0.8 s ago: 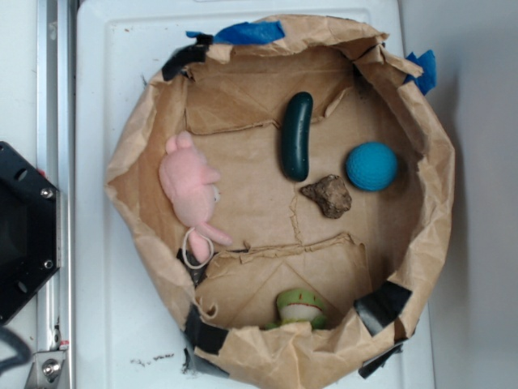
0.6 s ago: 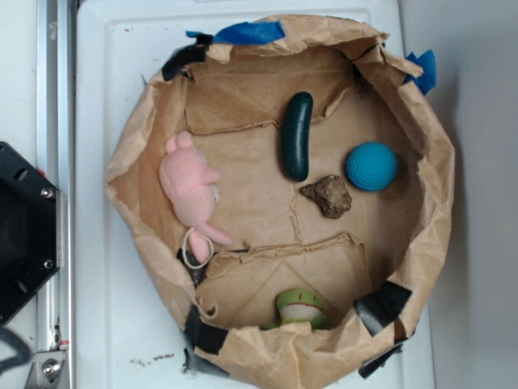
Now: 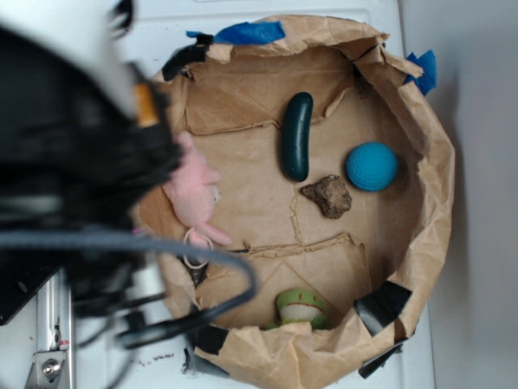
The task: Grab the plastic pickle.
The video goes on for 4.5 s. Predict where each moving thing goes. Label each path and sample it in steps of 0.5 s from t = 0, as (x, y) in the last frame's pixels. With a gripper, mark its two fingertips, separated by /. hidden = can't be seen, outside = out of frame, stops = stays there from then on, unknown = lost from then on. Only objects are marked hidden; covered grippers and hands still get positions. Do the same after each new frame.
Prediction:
brown rock: (329, 195) (329, 195) (329, 195) (329, 195) (329, 195) (327, 200) (324, 207) (320, 217) (316, 226) (315, 230)
black robot gripper: (77, 162)/(166, 134) (229, 144)/(317, 116) (242, 134)/(325, 107) (255, 124)/(332, 97) (263, 128)/(331, 101) (274, 139)/(333, 112) (282, 146)/(331, 123) (284, 147)/(323, 130) (285, 148)/(317, 137) (289, 138)/(323, 133)

